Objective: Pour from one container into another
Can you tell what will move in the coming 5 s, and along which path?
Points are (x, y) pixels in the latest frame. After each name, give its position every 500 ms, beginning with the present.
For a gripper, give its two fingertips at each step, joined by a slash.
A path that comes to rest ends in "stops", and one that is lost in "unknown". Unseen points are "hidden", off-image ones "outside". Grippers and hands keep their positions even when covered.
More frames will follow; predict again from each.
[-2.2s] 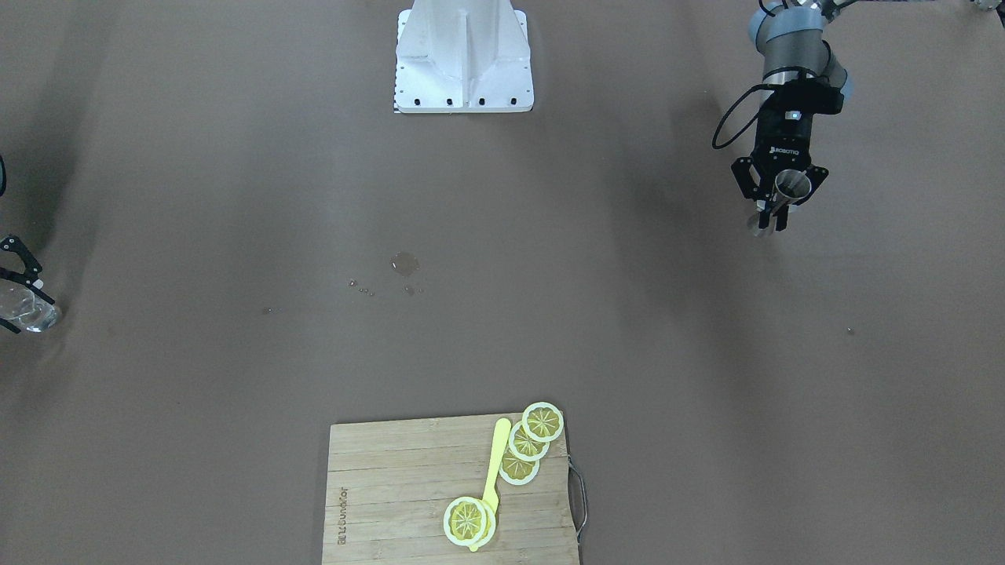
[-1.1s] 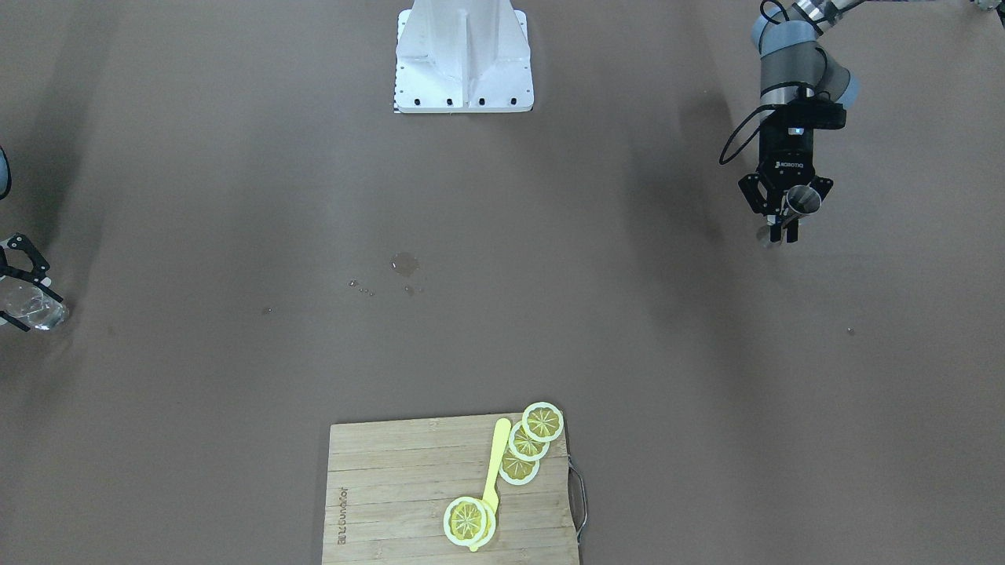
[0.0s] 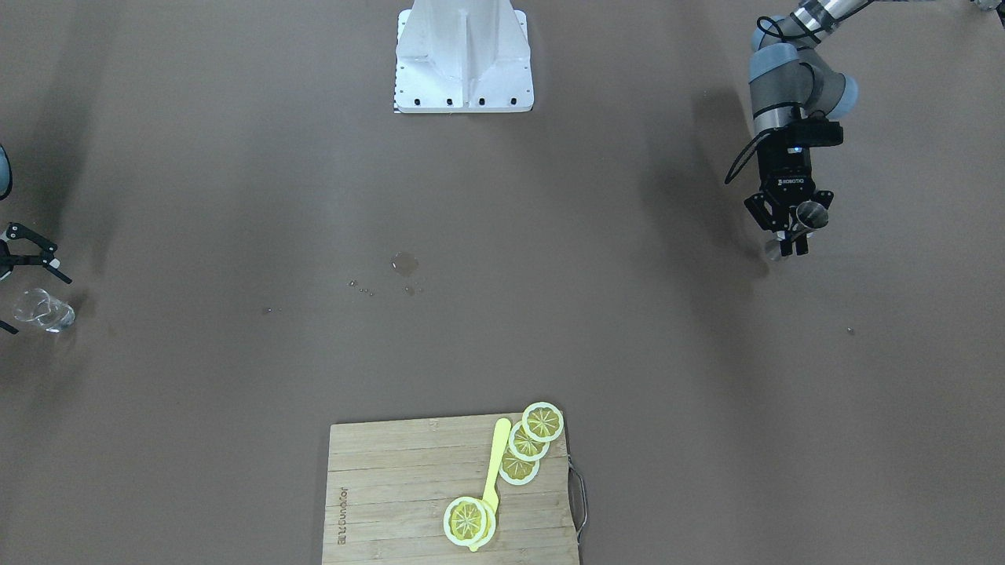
robot's left gripper: (801, 256)/(789, 257) (795, 260)/(783, 261) (791, 261)/(779, 262) (787, 263)/(775, 264) (785, 265)/(773, 265) (785, 265)/(773, 266) (786, 265)/(772, 266) (803, 257)/(753, 260) (803, 254)/(750, 257) (818, 239)/(763, 242) (827, 222)/(770, 223)
robot's right gripper: (62, 286)/(12, 333) (43, 267)/outside outside outside outside outside outside outside outside outside outside

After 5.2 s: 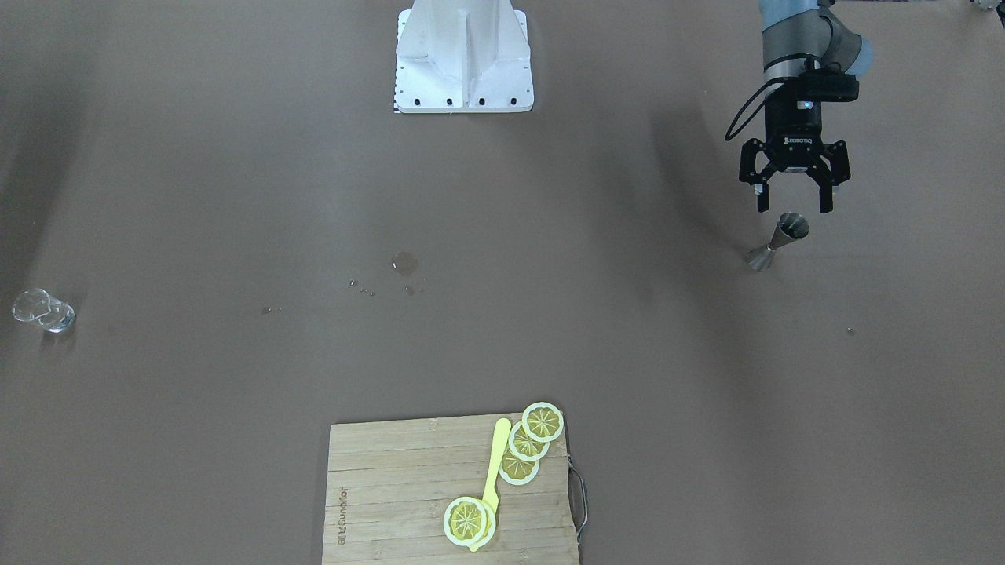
robot's left gripper: (825, 215)/(766, 214) (818, 206)/(755, 199) (789, 218)/(726, 198) (794, 247)/(728, 222) (794, 269)/(730, 242) (841, 276)/(775, 259) (914, 284)/(844, 268) (983, 289)/(910, 276) outside/(970, 238) outside/(1003, 196) outside

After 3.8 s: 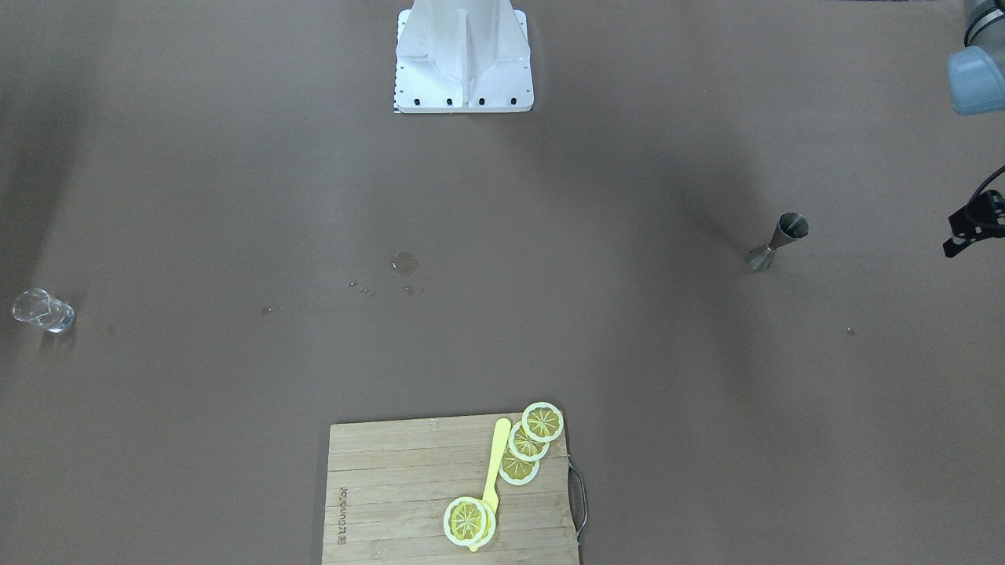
robot's left gripper: outside/(948, 254) outside/(999, 206) outside outside stops

